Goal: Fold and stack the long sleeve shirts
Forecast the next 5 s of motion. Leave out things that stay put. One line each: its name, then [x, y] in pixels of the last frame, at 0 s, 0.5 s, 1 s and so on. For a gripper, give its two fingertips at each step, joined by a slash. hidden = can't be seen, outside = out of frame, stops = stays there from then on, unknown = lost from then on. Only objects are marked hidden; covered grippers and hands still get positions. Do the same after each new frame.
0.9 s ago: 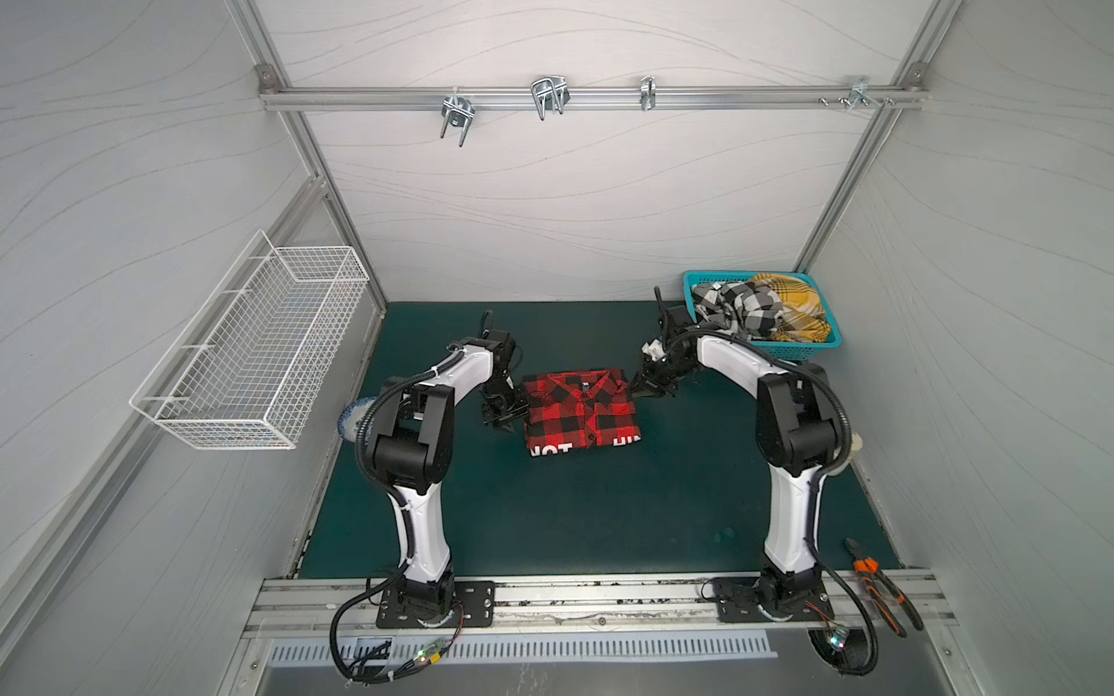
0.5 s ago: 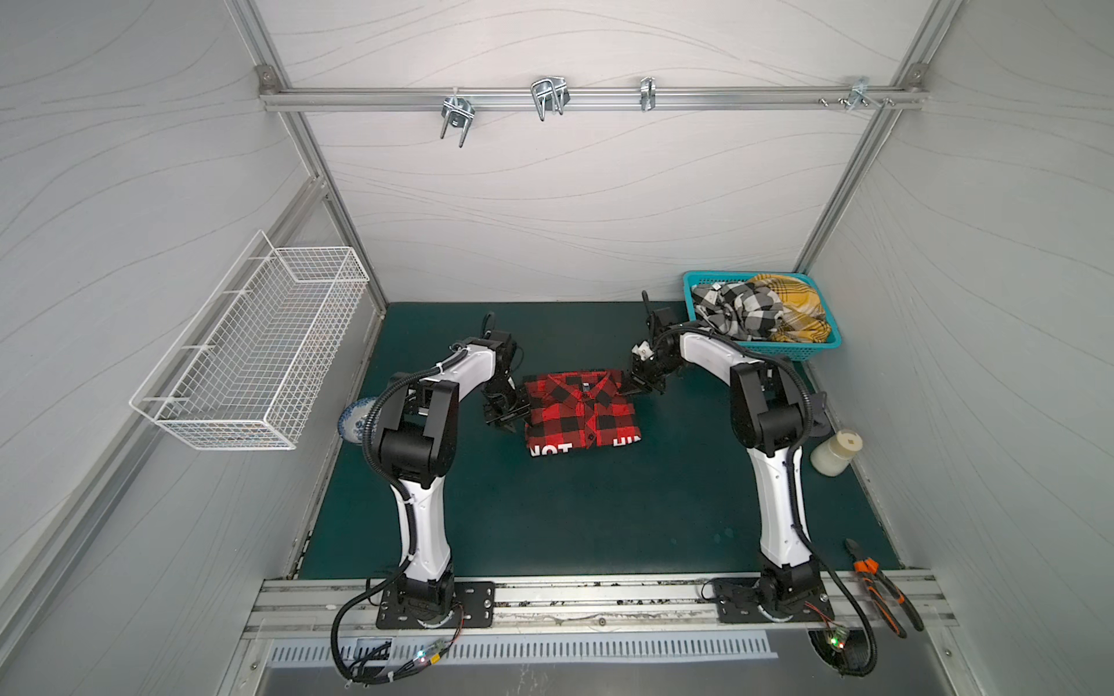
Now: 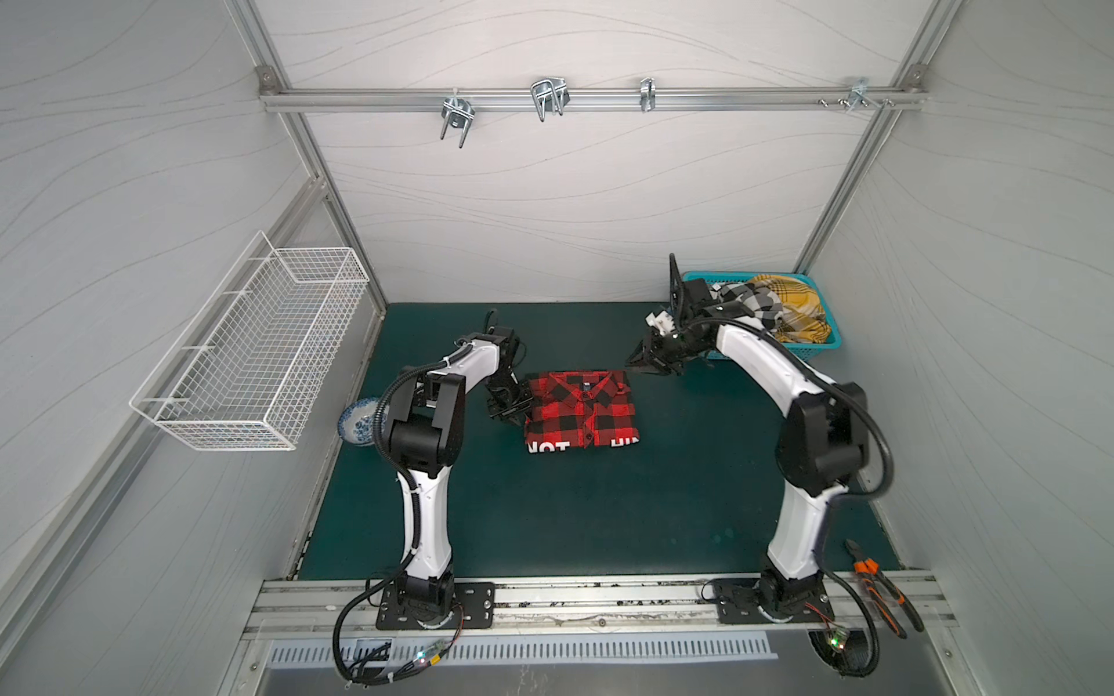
red and black plaid shirt: [581, 411] [581, 408] [579, 405] [575, 402] [497, 374] [463, 362] [442, 355] stops
left gripper: [533, 412]/[531, 400] [531, 395]/[534, 381] [532, 390]/[535, 378] [534, 390]/[536, 381] [484, 361]/[484, 354] [455, 352]/[455, 345] [443, 344]/[445, 335] [480, 367]/[491, 360] [469, 430]/[481, 426] [475, 428]/[480, 417] [483, 421]/[483, 406]
right gripper: [627, 367]/[630, 357] [650, 422]/[648, 410] [656, 441]/[651, 429] [655, 448]/[650, 435] [656, 458]/[651, 446] [653, 464]/[648, 453] [653, 455]/[646, 442] [691, 416]/[687, 401] [730, 439]/[722, 426] [718, 429]/[715, 415] [702, 418]/[704, 402]

